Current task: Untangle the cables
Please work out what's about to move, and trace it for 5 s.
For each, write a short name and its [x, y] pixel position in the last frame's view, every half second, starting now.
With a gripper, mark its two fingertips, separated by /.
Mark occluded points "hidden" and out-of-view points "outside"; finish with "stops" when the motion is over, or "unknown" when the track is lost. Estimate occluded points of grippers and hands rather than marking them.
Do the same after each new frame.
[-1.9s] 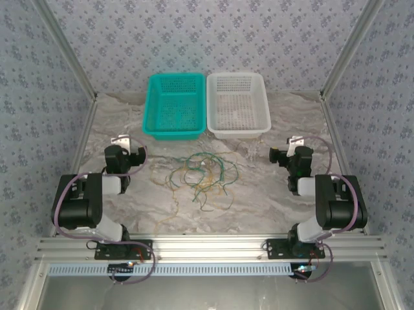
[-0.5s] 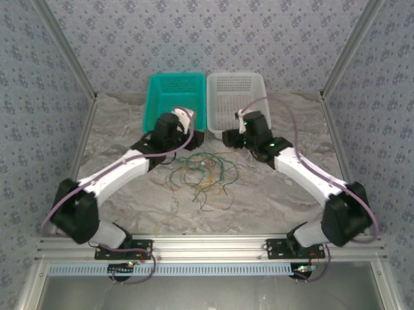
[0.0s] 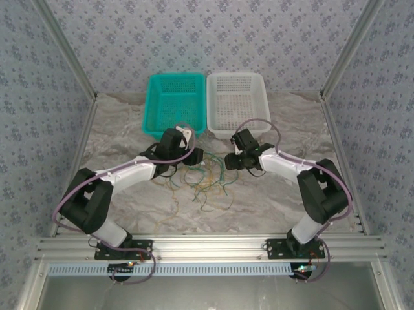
short green cable: [223, 165] [222, 166] [222, 152] [223, 155] [225, 157] [228, 161] [234, 167] [234, 165] [232, 158] [237, 141] [242, 124]
yellow cable: [213, 169] [213, 169] [213, 156] [214, 156] [215, 157] [218, 159] [223, 162] [223, 164] [221, 157] [222, 140] [223, 123]
thin orange-yellow cable: [208, 191] [209, 191] [209, 187] [211, 187] [213, 187] [215, 187] stops
robot's left gripper: [189, 150]/[201, 152] [185, 150]/[198, 152] [180, 144]/[194, 147] [172, 138]/[187, 141] [175, 138]/[189, 143] [174, 139]/[189, 144] [173, 139]/[188, 144] [174, 140]/[189, 145] [171, 141]/[187, 145] [169, 137]/[185, 142] [164, 134]/[181, 139]
robot's right gripper: [229, 163]/[240, 161] [232, 167]/[232, 166] [234, 148]/[234, 148] [236, 136]/[237, 136] [234, 143]/[235, 142] [233, 159]/[239, 156] [243, 158]/[254, 158] [243, 168]/[245, 168] [239, 156]/[240, 156] [243, 138]/[244, 137] [248, 120]/[249, 119]

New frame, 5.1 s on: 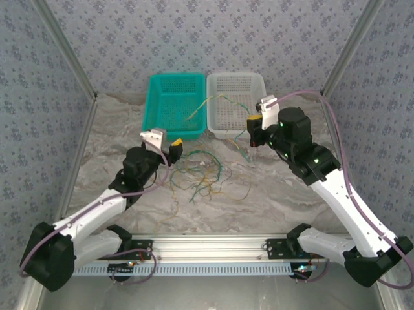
short green cable: [242, 124] [237, 139] [235, 143] [237, 139] [236, 138] [229, 148] [228, 156] [230, 162] [232, 166] stops
yellow cable: [223, 123] [217, 137] [217, 142] [216, 138] [215, 136] [213, 144] [214, 150] [217, 154] [218, 157] [221, 158] [226, 155]
robot's left gripper: [162, 134]/[179, 139] [163, 130]/[178, 140] [183, 123]/[193, 139] [190, 133]/[196, 143] [188, 135]/[188, 135] [193, 140]/[193, 140] [197, 141]/[197, 141] [199, 144]/[199, 144] [203, 147]/[203, 147] [204, 148]/[204, 148] [193, 134]/[203, 148]
robot's right gripper: [248, 119]/[249, 119] [241, 133]/[242, 133] [238, 136]/[239, 136] [240, 134]/[241, 133] [240, 133]/[241, 133] [231, 144]/[242, 137] [229, 145]/[247, 130] [218, 143]/[233, 128] [208, 140]/[218, 128] [206, 143]/[207, 143] [214, 137]/[214, 136]

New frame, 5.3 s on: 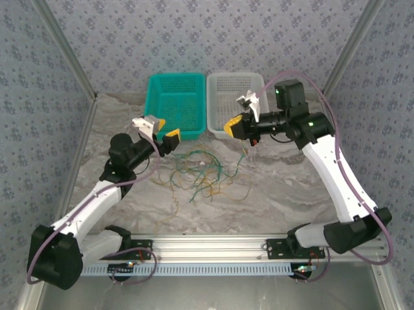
short green cable: [230, 169] [218, 174] [209, 172] [232, 119] [254, 112] [276, 109] [298, 116] [290, 115] [264, 105] [247, 103] [238, 107]
yellow cable: [229, 154] [219, 156] [217, 152] [208, 128] [198, 116] [186, 104] [169, 94] [165, 83] [180, 72] [192, 72] [192, 75]
robot's left gripper: [166, 122]/[179, 130] [200, 122]/[210, 140] [214, 125]/[214, 126] [192, 121]/[192, 121] [167, 110]/[167, 110] [144, 93]/[144, 93] [143, 45]/[143, 45] outside outside outside outside
robot's right gripper: [225, 129]/[225, 128] [212, 135]/[212, 135] [210, 130]/[210, 129] [252, 100]/[252, 99] [296, 97]/[297, 97] [337, 97]/[337, 97] [339, 104]/[339, 104] [322, 98]/[322, 98] [285, 76]/[285, 76] [258, 73]/[258, 73] [242, 93]/[258, 96]

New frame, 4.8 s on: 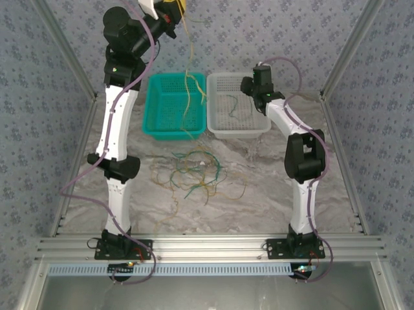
yellow cable: [192, 75] [193, 75] [193, 75] [195, 74] [196, 51] [184, 90] [180, 101] [181, 112] [183, 105] [184, 104] [182, 113]
robot's left gripper: outside outside outside outside [162, 42]/[162, 42] [161, 103]/[161, 103] [155, 125]/[155, 125] [163, 100]/[163, 100] [158, 104]/[165, 103] [154, 107]/[162, 106] [139, 111]/[147, 109]
robot's right gripper: [246, 82]/[255, 85] [231, 95]/[249, 94] [184, 138]/[196, 124] [184, 114]/[185, 113] [196, 49]/[196, 49] [184, 58]/[184, 58] [173, 70]/[173, 70] [176, 89]/[177, 89] [174, 95]/[189, 89] [180, 75]/[193, 72] [172, 96]/[178, 94]

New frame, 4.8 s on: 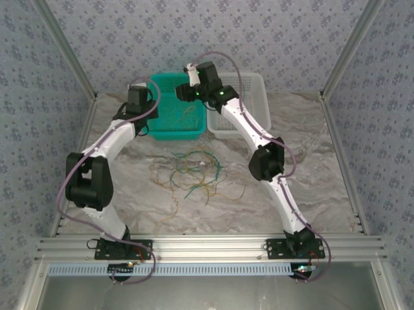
yellow cable: [184, 111] [180, 115] [183, 112] [179, 114] [182, 111] [181, 112] [180, 111] [177, 108] [174, 106] [174, 108] [177, 112]
robot's left gripper: [144, 107]/[152, 106] [141, 104]/[156, 101] [146, 106]/[160, 104] [135, 118]/[150, 114] [135, 115]/[149, 112] [148, 113]/[160, 113] [156, 110]/[169, 112] [163, 97]/[170, 99] [162, 90]/[162, 90] [153, 87]/[153, 87] [172, 102]/[172, 102]
robot's right gripper: [177, 91]/[184, 89] [166, 99]/[175, 97] [171, 97]/[182, 96] [155, 110]/[171, 105] [171, 87]/[180, 87] [175, 106]/[176, 106] [172, 108]/[172, 108] [169, 109]/[170, 109] [175, 115]/[181, 113] [190, 116]/[201, 113] [212, 112]/[227, 108]

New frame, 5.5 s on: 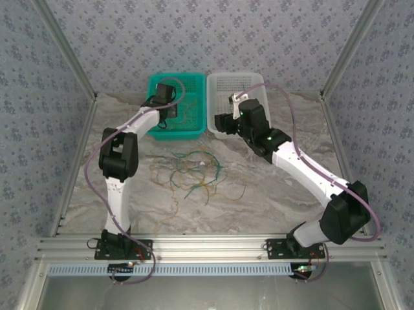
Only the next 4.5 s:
thin orange-yellow cable: [213, 185] [213, 185] [213, 185] [213, 185] [213, 177] [214, 159] [212, 159] [213, 150] [216, 146] [218, 143]
robot's left gripper: [159, 109]/[171, 109] [145, 97]/[163, 96] [183, 153]/[199, 159] [184, 153]/[199, 158] [176, 151]/[192, 155] [170, 145]/[187, 149] [181, 139]/[196, 149] [190, 137]/[203, 148] [189, 125]/[201, 139] [213, 133]/[222, 152]
robot's right gripper: [219, 116]/[234, 113] [229, 123]/[247, 122] [231, 164]/[243, 164] [221, 175]/[223, 175] [221, 158]/[221, 158] [222, 132]/[223, 132] [223, 125]/[223, 125] [222, 109]/[223, 109] [225, 102]/[226, 102] [226, 98]/[226, 98]

